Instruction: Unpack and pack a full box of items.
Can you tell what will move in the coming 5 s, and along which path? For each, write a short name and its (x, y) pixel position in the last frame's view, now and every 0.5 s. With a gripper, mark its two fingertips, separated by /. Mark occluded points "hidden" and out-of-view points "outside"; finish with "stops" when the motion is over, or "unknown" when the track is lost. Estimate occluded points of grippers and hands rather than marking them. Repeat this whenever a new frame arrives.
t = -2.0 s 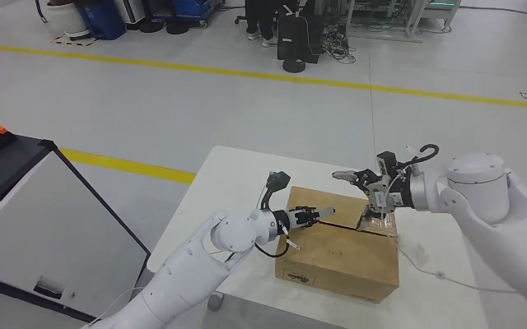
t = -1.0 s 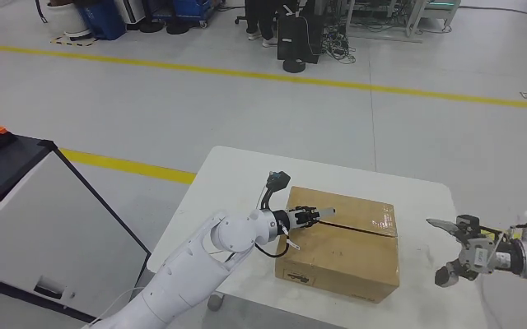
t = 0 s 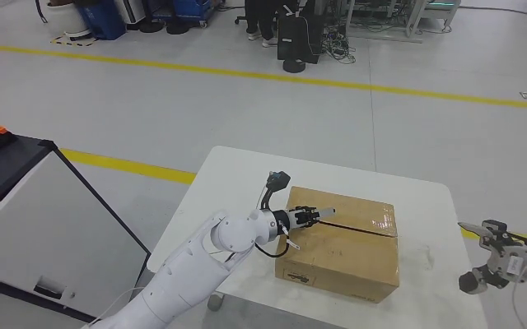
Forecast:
clear packing tape strip: (410, 253) (410, 253) (410, 253) (410, 253) (410, 253) (410, 253) (410, 252) (411, 249) (415, 240) (408, 230) (406, 228)
right gripper: (458, 223)/(462, 288) (451, 216)/(447, 278) (444, 219)/(439, 280) (443, 222)/(436, 281) (440, 231)/(427, 285) (437, 239)/(418, 288) (434, 243)/(415, 281) (425, 252)/(422, 257) (435, 232)/(436, 236) (425, 220)/(425, 224) (418, 218)/(419, 223)

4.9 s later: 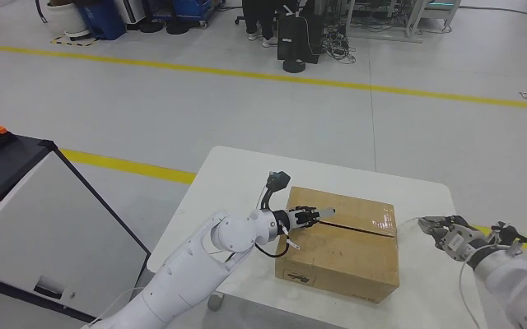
clear packing tape strip: (406, 228) (406, 228) (402, 229) (396, 228) (384, 228) (371, 228) stops
right gripper: (418, 218)/(419, 223) (418, 218)/(419, 223) (408, 216)/(409, 221) (391, 215)/(391, 219) (368, 214)/(367, 219) (349, 215)/(348, 220) (348, 205)/(351, 224) (340, 198)/(348, 225) (324, 197)/(337, 227) (357, 187)/(362, 231) (411, 214)/(401, 266)

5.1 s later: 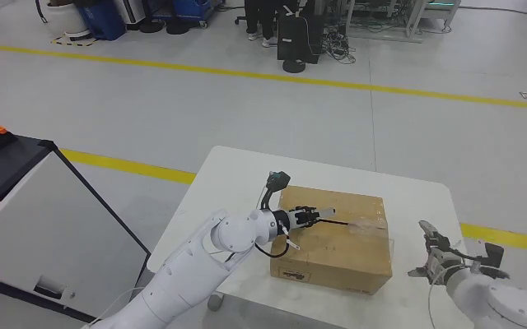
right gripper: (421, 221)/(408, 274) (432, 229)/(420, 276) (430, 233)/(422, 280) (430, 243)/(423, 286) (425, 251)/(418, 285) (410, 245)/(403, 273) (398, 248)/(394, 265) (397, 252)/(394, 262) (402, 248)/(396, 266) (405, 245)/(394, 268) (410, 239)/(393, 264)

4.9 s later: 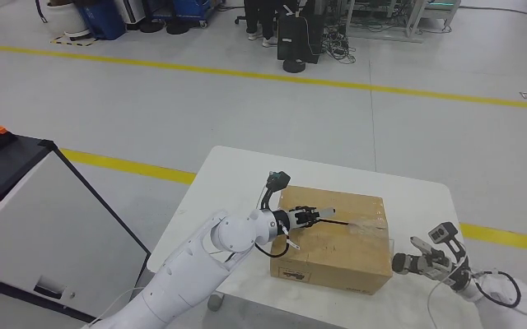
clear packing tape strip: (371, 229) (371, 229) (371, 229) (372, 231) (373, 233) (374, 234) (374, 234) (379, 233) (382, 232) (381, 232) (375, 228)
left gripper: (334, 211)/(325, 216) (334, 211)/(325, 216) (334, 211)/(325, 216) (334, 211)/(325, 216) (334, 211)/(325, 216) (334, 211)/(325, 216) (334, 211)/(325, 216) (334, 211)/(325, 216) (334, 211)/(325, 216) (328, 206)/(315, 211) (302, 192)/(285, 198)
right gripper: (412, 239)/(394, 263) (405, 239)/(390, 265) (398, 241)/(389, 263) (394, 248)/(390, 259) (397, 252)/(396, 258) (399, 253)/(398, 258) (399, 253)/(398, 258) (409, 245)/(408, 251) (416, 239)/(415, 246) (414, 239)/(413, 245) (402, 231)/(401, 237)

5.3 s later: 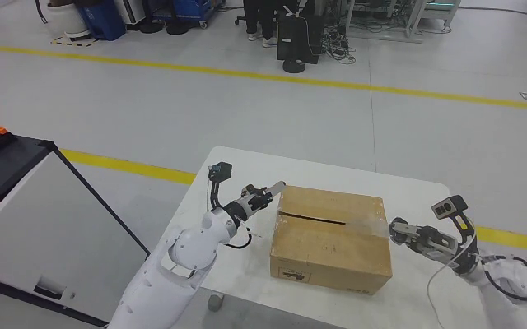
clear packing tape strip: (371, 225) (357, 218) (357, 217) (346, 216) (337, 218) (334, 219) stops
left gripper: (284, 183)/(265, 190) (267, 178)/(249, 187) (267, 178)/(249, 187) (267, 178)/(249, 187) (267, 178)/(249, 187) (267, 178)/(249, 187) (267, 178)/(249, 187) (267, 178)/(249, 187) (267, 178)/(249, 187) (275, 182)/(247, 184) (284, 194)/(249, 182)
right gripper: (392, 225)/(390, 231) (362, 215)/(361, 220) (362, 214)/(361, 219) (348, 212)/(347, 217) (326, 212)/(324, 217) (309, 212)/(308, 217) (299, 208)/(305, 217) (289, 203)/(304, 218) (322, 194)/(328, 215) (384, 190)/(365, 219) (394, 193)/(371, 225)

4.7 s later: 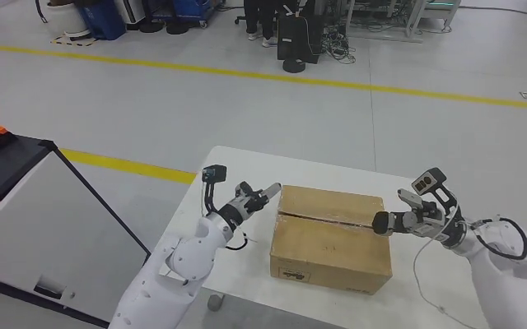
clear packing tape strip: (331, 220) (331, 220) (331, 220) (331, 220) (331, 220) (331, 220) (327, 220) (321, 220) stops
left gripper: (280, 185)/(245, 183) (287, 200)/(252, 182) (292, 213)/(261, 185) (290, 212)/(259, 187) (288, 209)/(265, 189) (283, 206)/(271, 194) (273, 206)/(271, 199) (267, 208)/(264, 201) (268, 210)/(258, 200) (273, 209)/(245, 192) (282, 204)/(245, 183)
right gripper: (399, 192)/(374, 224) (391, 194)/(370, 225) (390, 193)/(370, 223) (387, 193)/(368, 225) (384, 194)/(367, 225) (381, 194)/(365, 226) (377, 195)/(364, 226) (376, 196)/(363, 227) (375, 198)/(363, 228) (370, 197)/(359, 227) (359, 187)/(349, 219)

